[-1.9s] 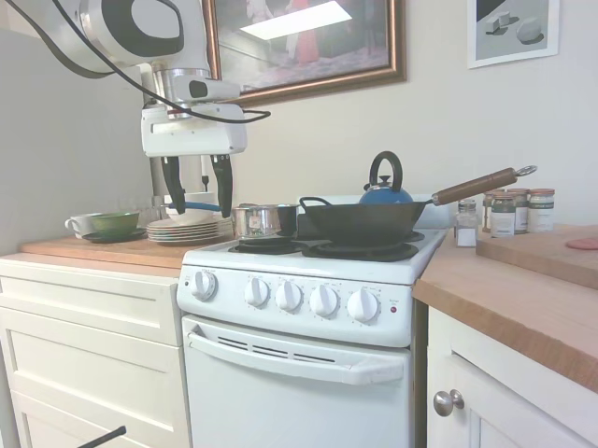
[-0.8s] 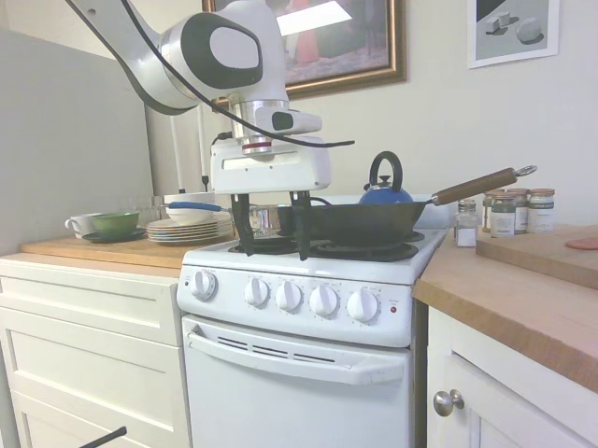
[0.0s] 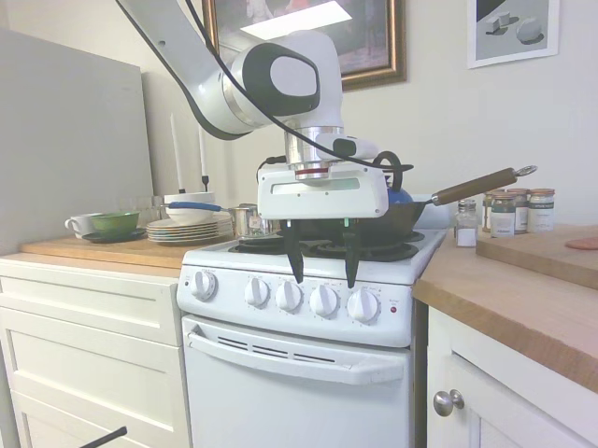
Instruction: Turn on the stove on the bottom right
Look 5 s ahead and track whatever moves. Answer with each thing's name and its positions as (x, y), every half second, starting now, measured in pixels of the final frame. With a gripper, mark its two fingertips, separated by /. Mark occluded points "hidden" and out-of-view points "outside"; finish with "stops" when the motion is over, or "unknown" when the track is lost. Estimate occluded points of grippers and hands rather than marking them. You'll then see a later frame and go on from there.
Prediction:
gripper: (346, 279)/(301, 275) (340, 285)/(314, 283) (333, 282)/(330, 282) (351, 283)/(351, 283) (360, 294)/(360, 294) (357, 297)/(357, 297) (361, 291)/(361, 291) (366, 284)/(366, 284) (367, 293)/(367, 293) (364, 291)/(364, 291) (362, 291)/(362, 291)

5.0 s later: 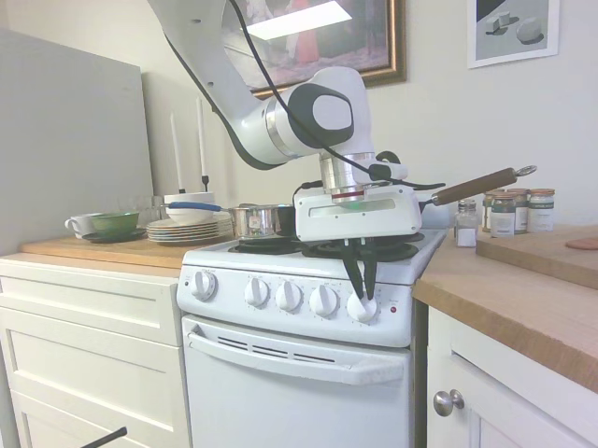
gripper: (362, 291)/(362, 291) (361, 291)/(361, 291) (359, 289)/(359, 289) (349, 290)/(349, 290) (349, 290)/(349, 290) (340, 298)/(340, 298) (342, 302)/(342, 302) (343, 309)/(343, 309) (349, 312)/(349, 312) stops

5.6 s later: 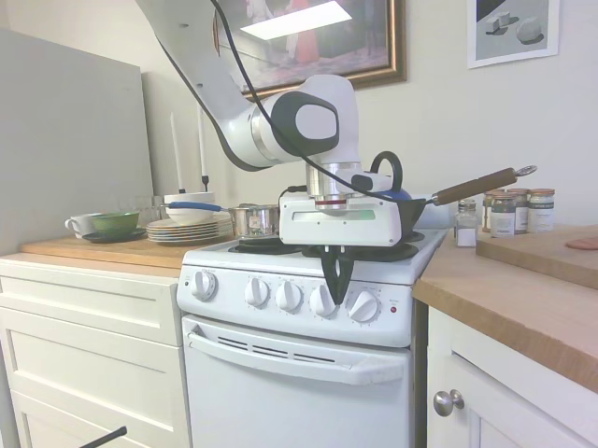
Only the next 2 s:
gripper: (339, 296)/(339, 296) (324, 292)/(324, 292) (318, 288)/(315, 287) (329, 284)/(305, 279) (336, 285)/(295, 277)

